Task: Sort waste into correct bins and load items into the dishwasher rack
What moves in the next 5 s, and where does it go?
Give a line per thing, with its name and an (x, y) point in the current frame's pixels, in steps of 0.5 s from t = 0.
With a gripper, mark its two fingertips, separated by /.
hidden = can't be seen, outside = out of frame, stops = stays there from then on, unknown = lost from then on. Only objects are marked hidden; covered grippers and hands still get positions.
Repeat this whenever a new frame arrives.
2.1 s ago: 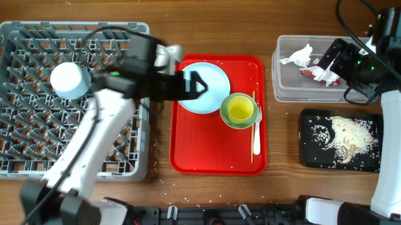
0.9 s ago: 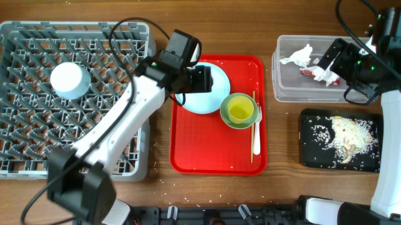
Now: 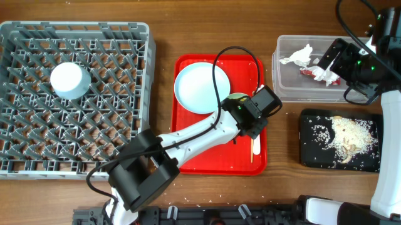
yellow cup: (241, 109) (169, 100) (92, 90) (80, 97) (72, 109) (71, 115) (71, 118) (70, 120) (68, 122) (65, 123) (65, 123)
robot's left gripper: (246, 116)/(255, 123) (251, 113)/(251, 113) (85, 69)/(85, 69) (70, 92)/(70, 91) (59, 112)/(55, 106) (40, 119)/(36, 110) (80, 93)/(80, 93) (74, 104)/(74, 104) (58, 112)/(58, 112) (129, 114)/(149, 106) (163, 102)/(177, 101)

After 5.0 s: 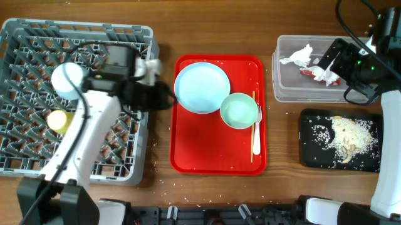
green bowl: (239, 111) (239, 111) (239, 111) (236, 116) (233, 124) (232, 128) (232, 126) (227, 105) (69, 51) (41, 76) (28, 97)
robot's left gripper: (163, 102)/(177, 101) (222, 113)/(239, 124) (240, 114)/(256, 134) (234, 129)/(245, 141) (240, 141)/(245, 145) (248, 136)/(251, 139) (245, 137)/(246, 137) (245, 108)/(245, 108) (75, 39)/(75, 39) (39, 66)/(39, 66) (18, 96)/(6, 84)

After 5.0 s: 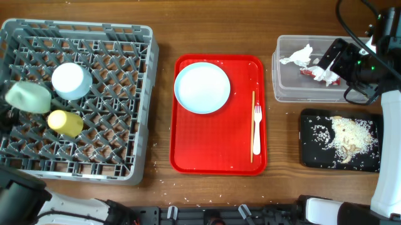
green bowl: (28, 97) (29, 103) (30, 107) (31, 110) (31, 110) (31, 110) (31, 110) (31, 110) (31, 110) hidden (31, 110)
light blue plate: (202, 88) (202, 88) (202, 88) (202, 88) (202, 88) (202, 88) (202, 89) (204, 80) (151, 60) (139, 63) (141, 68)
robot's left gripper: (18, 96)/(6, 84) outside (16, 93)/(16, 93) (18, 109)/(18, 109) (143, 76)/(154, 62) (211, 89)/(234, 99) (224, 103)/(227, 104) (230, 92)/(230, 92) (154, 55)/(154, 55) (118, 55)/(120, 49) (146, 76)/(164, 73)

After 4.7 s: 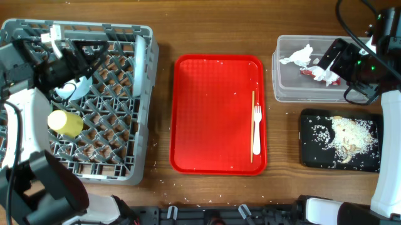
wooden chopstick: (253, 127) (253, 127) (253, 127) (252, 127) (244, 128) (236, 128) hidden hidden (117, 92) (117, 99) (117, 105)
robot's left gripper: (106, 56)/(109, 46) (219, 107)/(243, 118) (241, 112)/(263, 119) (239, 119)/(253, 123) (233, 114)/(245, 116) (237, 114)/(237, 114) (222, 119)/(222, 119) (114, 71)/(114, 71) (109, 78)/(127, 79) (104, 65)/(108, 64) (131, 77)/(131, 77)

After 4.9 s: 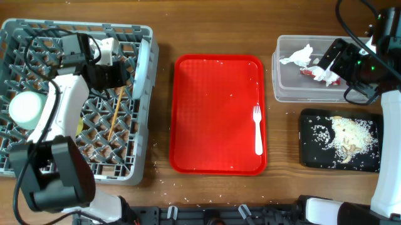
wooden chopstick: (117, 105) (116, 105) (116, 104) (116, 104) (116, 104) (115, 101) (115, 92) (119, 97) stops
robot's left gripper: (129, 75)/(129, 75) (118, 70)/(118, 70) (112, 77)/(128, 73) (113, 78)/(120, 77) (119, 81)/(127, 80) (115, 74)/(115, 74) (109, 62)/(109, 62) (100, 67)/(125, 65) (112, 72)/(132, 69) (192, 99)/(214, 99) (237, 115)/(262, 116)

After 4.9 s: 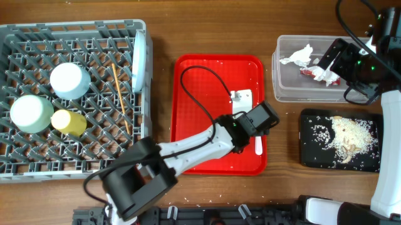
white plastic fork: (258, 130) hidden hidden hidden (242, 131) (242, 130) hidden (217, 115) (149, 89) (116, 88) (125, 99)
robot's left gripper: (237, 121)/(263, 119) (241, 116)/(260, 119) (248, 123)/(264, 127) (247, 123)/(261, 127) (244, 127)/(257, 130) (236, 123)/(245, 123) (240, 126)/(241, 126) (235, 129)/(235, 129) (132, 70)/(132, 70) (106, 71)/(106, 71) (102, 80)/(124, 74)

